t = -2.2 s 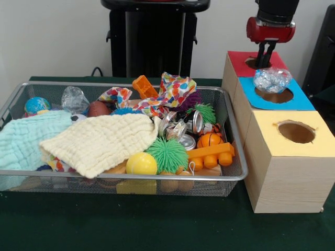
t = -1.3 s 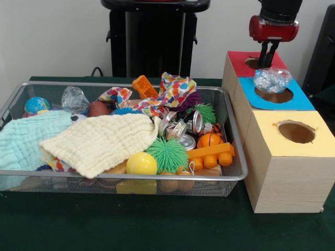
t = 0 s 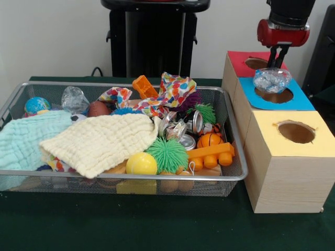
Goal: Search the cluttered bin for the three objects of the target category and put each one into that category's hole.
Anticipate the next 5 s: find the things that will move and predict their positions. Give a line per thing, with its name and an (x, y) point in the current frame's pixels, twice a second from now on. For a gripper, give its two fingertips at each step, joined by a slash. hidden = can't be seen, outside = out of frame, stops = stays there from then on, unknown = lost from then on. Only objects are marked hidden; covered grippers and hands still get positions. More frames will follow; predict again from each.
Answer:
robot gripper: (270, 70)/(276, 71) (269, 71)/(275, 71) (269, 71)/(275, 71) (269, 72)/(275, 72) (270, 73)/(277, 74) (275, 76)/(282, 77) (282, 80)/(289, 81) (282, 63)/(289, 64) (243, 48)/(259, 50) (200, 48)/(226, 51) (165, 61)/(194, 64)

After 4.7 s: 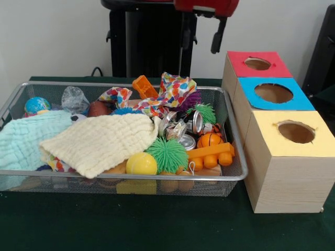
robot gripper: (185, 49)/(215, 53) (151, 68)/(181, 72) (120, 79)/(151, 83) (95, 81)/(127, 86) (77, 79)/(109, 85) (67, 80)/(99, 85) (69, 85)/(101, 88) (61, 86)/(93, 89) (56, 90)/(87, 93) (56, 96)/(87, 99) (64, 106)/(94, 108)

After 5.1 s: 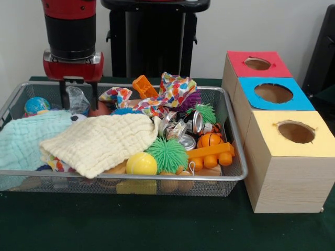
robot gripper: (66, 109)/(95, 110) (66, 110)/(94, 110) (59, 106)/(87, 106) (65, 102)/(93, 102) (74, 104)/(101, 104) (75, 101)/(102, 101) (67, 94)/(93, 93) (66, 93)/(92, 92) (69, 97)/(93, 96) (63, 99)/(88, 98) (62, 102)/(87, 101)

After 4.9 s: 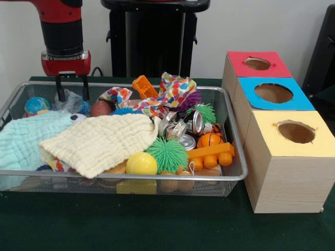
crushed clear plastic bottle: (72, 104) (75, 105) (77, 107) (78, 107) (80, 101) (84, 85) (89, 69) (112, 56) (137, 50) (158, 48) (177, 45)
brown toy football: (101, 110) (104, 110) (106, 109) (107, 109) (107, 108) (101, 107) (98, 107) stops
robot gripper: (62, 101)/(86, 100) (64, 104)/(88, 102) (69, 106)/(83, 105) (70, 107)/(82, 106) (68, 100)/(81, 99) (68, 81)/(81, 82) (72, 65)/(85, 66) (94, 52)/(109, 53) (123, 46)/(137, 46) (146, 44)/(160, 45) (167, 43)/(181, 43)

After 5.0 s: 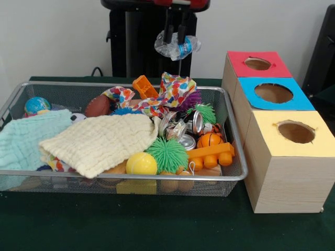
crushed clear plastic bottle: (177, 45) (197, 49) (218, 50) (236, 52) (246, 57) (256, 63) (267, 73) (276, 84) (279, 89) stops
robot gripper: (167, 43)/(181, 43) (189, 48)/(202, 49) (209, 50)/(221, 50) (226, 51)/(238, 52) (236, 55)/(248, 56) (244, 64)/(256, 66) (254, 76)/(266, 78) (262, 88)/(274, 89) (264, 92)/(276, 94) (259, 92)/(281, 95) (256, 92)/(283, 96)

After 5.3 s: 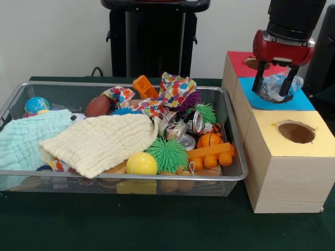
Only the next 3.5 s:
robot gripper: (255, 92)/(283, 96) (252, 88)/(280, 91) (247, 76)/(278, 80) (255, 61)/(287, 65) (262, 51)/(295, 54) (262, 55)/(293, 58) (271, 58)/(300, 61) (269, 64)/(298, 67)

